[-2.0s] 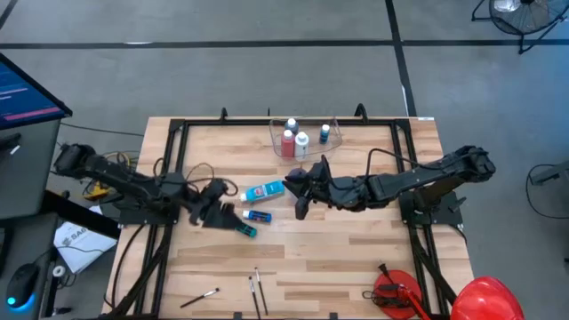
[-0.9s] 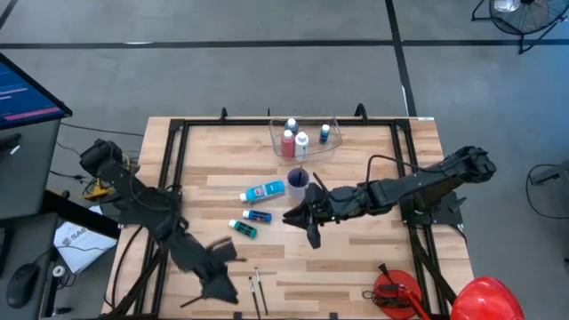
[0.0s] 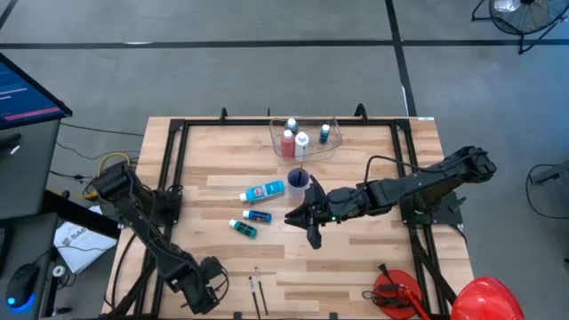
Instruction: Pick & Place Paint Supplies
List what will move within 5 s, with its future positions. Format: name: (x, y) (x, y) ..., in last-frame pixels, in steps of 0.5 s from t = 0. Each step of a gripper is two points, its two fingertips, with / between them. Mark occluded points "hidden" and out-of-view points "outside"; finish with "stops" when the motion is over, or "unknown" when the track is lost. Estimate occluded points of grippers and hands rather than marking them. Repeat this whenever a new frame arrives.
black paintbrush with wide silver ferrule: (200, 298) (200, 298) (200, 298) hidden hidden (229, 266) (240, 257) (258, 243) (273, 233) (282, 226) (283, 225)
robot's left gripper: (201, 286)/(207, 296) (212, 283)/(218, 292) (209, 284)/(215, 294) (203, 280)/(206, 285) (210, 274)/(210, 274) (233, 255)/(233, 255) (247, 234)/(247, 234) (259, 219)/(259, 219) (269, 213)/(269, 213) (277, 205)/(277, 205) (280, 204)/(280, 204)
robot's right gripper: (285, 222)/(285, 218) (285, 218)/(286, 214) (285, 221)/(286, 217) (285, 220)/(286, 216) (285, 220)/(286, 216) (285, 220)/(286, 216) (286, 228)/(286, 225) (282, 234)/(282, 231) (279, 225)/(279, 220) (277, 220)/(276, 214) (276, 216)/(276, 213)

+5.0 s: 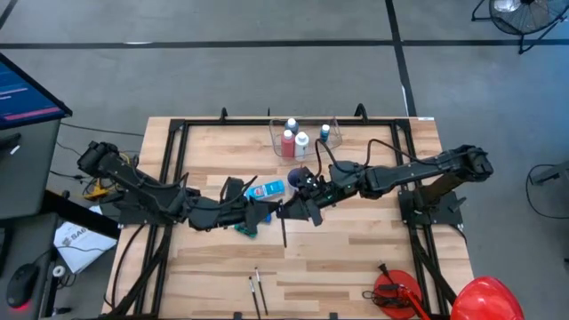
black paintbrush with wide silver ferrule: (283, 225) (284, 228) (287, 229) (295, 210) (313, 171) (323, 156) (317, 153) (310, 150) (309, 161) (308, 175) (301, 175)
robot's left gripper: (280, 204)/(280, 204) (281, 204)/(281, 204) (275, 203)/(276, 205) (264, 194)/(264, 199) (268, 197)/(269, 203) (267, 201)/(270, 207) (264, 205)/(268, 212) (263, 200)/(267, 206) (262, 198)/(267, 204) (263, 203)/(267, 209) (263, 206)/(267, 212)
robot's right gripper: (276, 216)/(276, 213) (277, 216)/(276, 216) (278, 219)/(278, 219) (287, 202)/(287, 202) (312, 156)/(312, 156) (322, 147)/(322, 147) (330, 123)/(330, 123) (310, 122)/(310, 122) (306, 153)/(306, 153) (306, 162)/(306, 162) (301, 169)/(301, 168)

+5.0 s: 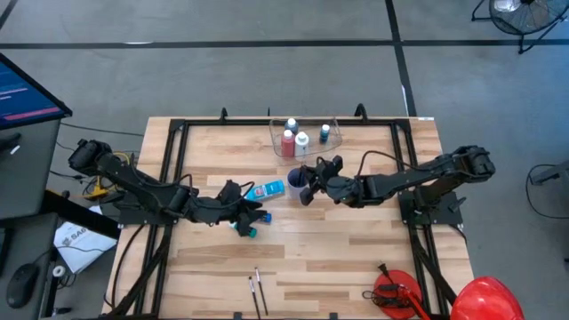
robot's left gripper: (263, 206)/(267, 212) (263, 206)/(267, 212) (263, 206)/(267, 212) (263, 206)/(267, 212) (263, 210)/(267, 216) (263, 233)/(264, 239) (265, 255)/(264, 261) (267, 260)/(264, 265) (266, 265)/(263, 270) (262, 273)/(258, 278) (256, 281)/(251, 287)
robot's right gripper: (301, 169)/(301, 168) (300, 169)/(302, 167) (296, 164)/(298, 162) (284, 165)/(286, 162) (279, 193)/(280, 190) (289, 248)/(289, 246) (296, 263)/(295, 261) (304, 275)/(302, 273) (308, 279)/(305, 277) (309, 285)/(307, 283) (308, 285)/(306, 283)

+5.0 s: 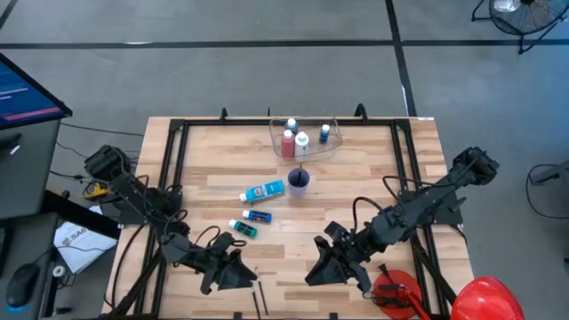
black paintbrush with dark bristles: (254, 298) (254, 298) (254, 298) (254, 298) (254, 298) (257, 298) (267, 293) (284, 276) (298, 263) (303, 261) (304, 260)
black paintbrush with light bristles: (261, 291) (261, 291) (261, 291) (261, 291) (261, 291) (261, 291) (269, 287) (286, 273) (302, 261) (313, 256) (317, 254)
robot's left gripper: (256, 281)/(251, 287) (247, 301)/(244, 307) outside (246, 308)/(246, 308) (246, 302)/(246, 302) (247, 294)/(247, 294) (262, 302)/(262, 302) (278, 277)/(278, 277) (287, 265)/(287, 265) (283, 261)/(283, 261) (276, 256)/(276, 256)
robot's right gripper: (308, 285)/(306, 283) (308, 285)/(306, 283) (308, 285)/(306, 283) (307, 282)/(305, 280) (306, 283)/(304, 280) (306, 283)/(304, 281) (305, 282)/(303, 280) (305, 282)/(303, 280) (310, 291)/(308, 288) (319, 267)/(319, 265) (315, 248)/(315, 248)

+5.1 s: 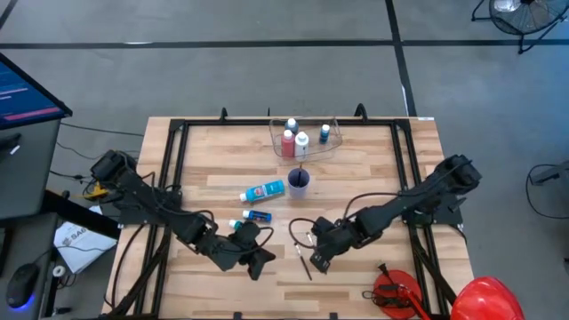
black paintbrush with light bristles: (317, 254) (317, 254) (317, 254) (317, 254) (317, 254) (317, 254) (317, 254) (312, 242) (306, 225) (299, 207) (295, 186)
robot's left gripper: (275, 257)/(275, 257) (270, 268)/(270, 268) (267, 270)/(267, 270) (264, 270)/(264, 270) (263, 270)/(263, 270) (263, 270)/(263, 270) (262, 272)/(262, 272) (260, 274)/(260, 274) (260, 273)/(260, 273) (256, 262)/(256, 262) (250, 258)/(250, 258)
robot's right gripper: (316, 252)/(316, 252) (310, 248)/(315, 245) (306, 237)/(313, 232) (307, 240)/(314, 235) (307, 239)/(313, 235) (307, 237)/(312, 233) (306, 242)/(311, 239) (312, 239)/(312, 239) (300, 236)/(300, 236) (287, 204)/(287, 204) (289, 138)/(289, 138)

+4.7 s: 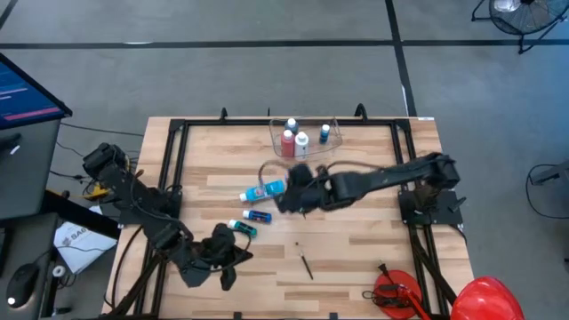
black paintbrush with light bristles: (297, 201) (295, 179) (295, 166) (300, 167) (300, 172) (301, 176) stops
robot's right gripper: (288, 180)/(288, 180) (283, 134)/(283, 134) (289, 146)/(289, 146) (299, 153)/(299, 153) (298, 156)/(302, 154) (295, 160)/(303, 156) (294, 175)/(301, 170) (289, 218)/(293, 212) (283, 268)/(284, 264) (296, 258)/(300, 255) (297, 255)/(307, 249)

